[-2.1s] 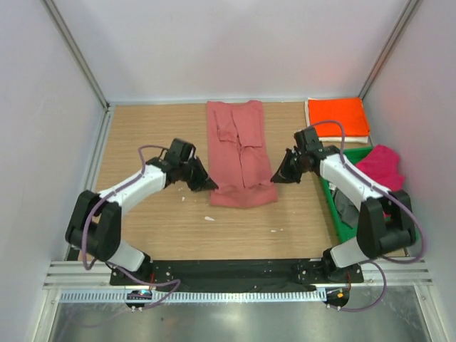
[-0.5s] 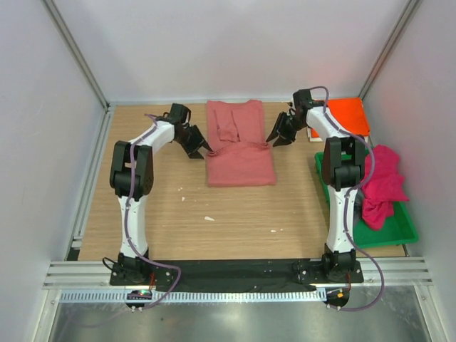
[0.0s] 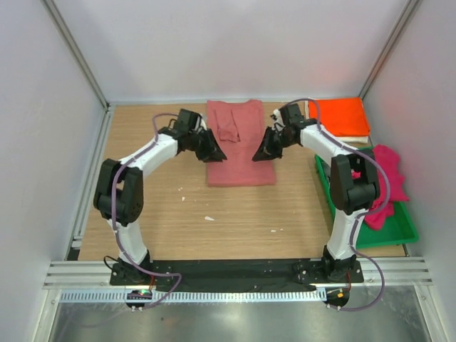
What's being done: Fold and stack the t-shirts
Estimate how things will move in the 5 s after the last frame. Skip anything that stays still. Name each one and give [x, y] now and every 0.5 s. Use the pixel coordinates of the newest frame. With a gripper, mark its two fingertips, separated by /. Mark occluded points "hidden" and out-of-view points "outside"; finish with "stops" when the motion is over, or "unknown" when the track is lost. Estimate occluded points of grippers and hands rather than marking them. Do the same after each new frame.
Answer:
robot's left gripper: [222, 160]/[225, 158] [226, 186]/[227, 185] [223, 189]/[226, 187] [218, 190]/[220, 188] [214, 181]/[219, 178] [201, 161]/[209, 155] [207, 159]/[213, 154] [198, 150]/[208, 145] [224, 167]/[226, 166] [221, 177]/[225, 175] [225, 191]/[227, 190]
robot's right gripper: [254, 159]/[254, 160] [248, 182]/[248, 182] [259, 184]/[259, 184] [238, 189]/[238, 189] [263, 181]/[263, 181] [267, 175]/[270, 178] [265, 151]/[268, 153] [269, 143]/[274, 147] [231, 153]/[231, 153] [237, 149]/[237, 149] [252, 160]/[253, 161]

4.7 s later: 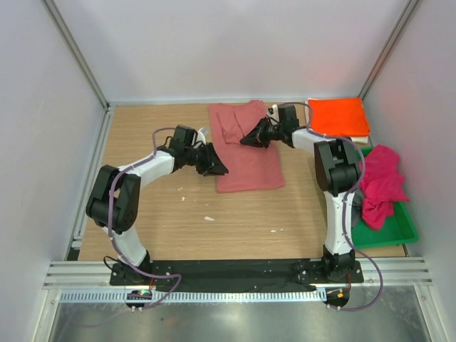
robot's left gripper: [225, 173]/[228, 171] [224, 196]/[226, 195] [216, 210]/[219, 208] [224, 147]/[229, 144] [223, 145]/[228, 142] [225, 143]/[228, 140] [227, 142]/[227, 142] [226, 145]/[226, 145] [226, 136]/[227, 135] [233, 137]/[233, 137] [224, 130]/[230, 124]
robot's right gripper: [241, 142]/[242, 143] [255, 168]/[256, 169] [267, 187]/[268, 188] [270, 183]/[271, 185] [271, 170]/[272, 172] [270, 172]/[272, 174] [270, 172]/[272, 174] [270, 173]/[272, 175] [269, 177]/[271, 179] [268, 170]/[270, 172] [269, 174]/[272, 177]

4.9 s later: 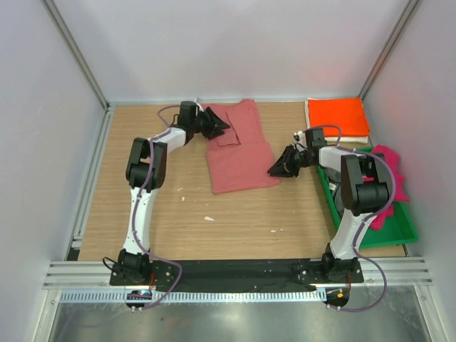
salmon pink t-shirt: [237, 148] [237, 148] [237, 148] [237, 148] [237, 148] [237, 148] [237, 148] [236, 148] [233, 164] [227, 188] [223, 188]
robot's left gripper: [225, 132]/[230, 127] [214, 132]/[221, 125] [208, 192]/[217, 181] [206, 197]/[217, 187] [210, 192]/[221, 185] [212, 189]/[223, 183] [212, 187]/[223, 181] [217, 185]/[222, 182] [210, 194]/[211, 194] [200, 221]/[200, 221] [193, 226]/[193, 226]
robot's right gripper: [268, 172]/[270, 174] [275, 176]/[284, 183] [275, 182]/[282, 191] [278, 176]/[286, 183] [275, 176]/[283, 178] [269, 176]/[276, 177] [267, 176]/[275, 177] [262, 177]/[268, 178] [263, 192]/[263, 192] [258, 229]/[258, 229] [253, 226]/[253, 226]

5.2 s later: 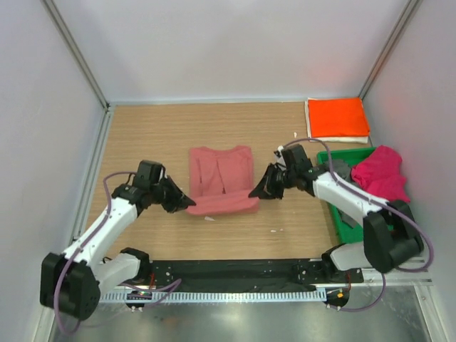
salmon pink t-shirt: [222, 182] [220, 167] [217, 153] stops
robot's left gripper: [194, 204]/[194, 203] [198, 158]/[198, 157] [192, 149]/[193, 148] [175, 135]/[184, 123] [183, 144]/[195, 137] [182, 138]/[194, 132] [184, 140]/[193, 134] [181, 140]/[191, 134] [184, 139]/[192, 135] [188, 138]/[189, 137] [184, 135]/[184, 135]
robot's right gripper: [251, 196]/[251, 196] [243, 159]/[243, 159] [244, 141]/[246, 143] [253, 120]/[260, 127] [243, 133]/[251, 136] [239, 130]/[245, 133] [239, 128]/[245, 131] [243, 122]/[251, 126] [236, 124]/[243, 127] [238, 128]/[238, 128] [238, 123]/[238, 123]

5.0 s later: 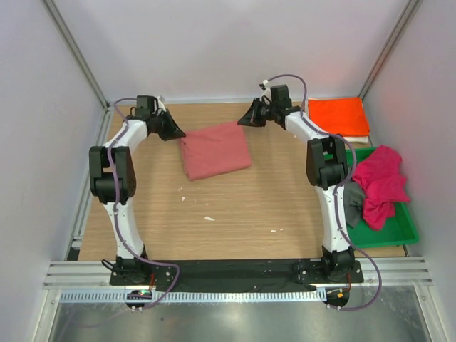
salmon pink t-shirt: [215, 150] [212, 143] [212, 143] [212, 144] [212, 144] [207, 140] stops
robot's left gripper: [184, 135]/[184, 135] [177, 136]/[177, 136] [170, 132]/[178, 125] [183, 126]/[184, 125] [191, 136]/[191, 136] [183, 130]/[184, 128] [176, 115]/[183, 109] [228, 144]/[246, 152] [224, 149]/[236, 163] [232, 146]/[237, 155] [228, 152]/[228, 152]
robot's right gripper: [238, 124]/[238, 124] [226, 109]/[226, 109] [237, 112]/[241, 114] [229, 109]/[230, 110] [218, 124]/[219, 125] [238, 113]/[238, 114] [241, 108]/[244, 112] [259, 136]/[268, 142] [281, 154]/[289, 162] [280, 152]/[288, 160] [271, 139]/[281, 153]

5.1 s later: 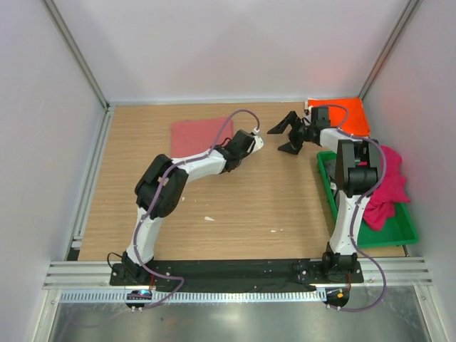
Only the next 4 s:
salmon pink t-shirt: [203, 141] [204, 145] [206, 147] [212, 150] [251, 149] [302, 135] [313, 114] [315, 109] [318, 103]
robot's left gripper: [226, 152]/[226, 152] [221, 146]/[221, 146] [220, 146]/[221, 146] [217, 150]/[229, 161] [201, 167]/[217, 173] [205, 183]/[220, 188] [211, 178]/[225, 183] [212, 182]/[226, 187] [213, 182]/[226, 187]
robot's right gripper: [268, 133]/[277, 148] [229, 129]/[238, 143] [225, 135]/[233, 146] [226, 143]/[226, 143] [270, 139]/[270, 139] [313, 115]/[314, 115] [318, 89]/[319, 88] [323, 82]/[323, 82] [326, 79]/[327, 78]

